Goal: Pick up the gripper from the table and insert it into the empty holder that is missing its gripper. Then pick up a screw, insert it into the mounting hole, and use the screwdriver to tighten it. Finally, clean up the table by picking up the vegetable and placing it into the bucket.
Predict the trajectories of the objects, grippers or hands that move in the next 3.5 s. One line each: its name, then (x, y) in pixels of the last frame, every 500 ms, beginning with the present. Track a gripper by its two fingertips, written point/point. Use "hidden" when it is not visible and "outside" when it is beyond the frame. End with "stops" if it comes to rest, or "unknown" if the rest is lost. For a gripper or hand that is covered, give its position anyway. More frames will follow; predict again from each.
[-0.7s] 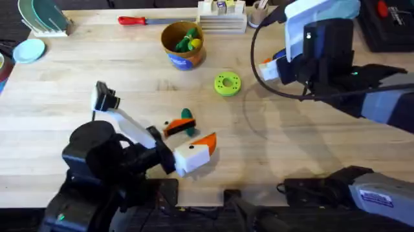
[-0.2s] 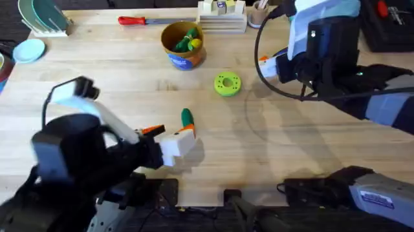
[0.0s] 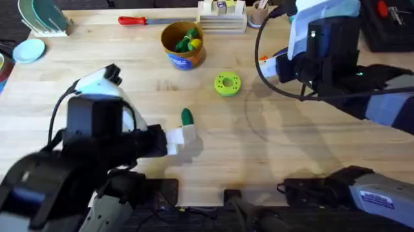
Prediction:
dark green toy cucumber: (188, 122) (188, 122) (188, 122) (189, 122) (191, 103) (191, 55) (184, 40) (179, 29)
left gripper: (162, 129)/(192, 129) (171, 123)/(200, 123) (177, 121)/(206, 120) (182, 122)/(204, 122) (185, 102)/(197, 102) (186, 53)/(198, 53) (178, 39)/(191, 38) (173, 28)/(185, 26)

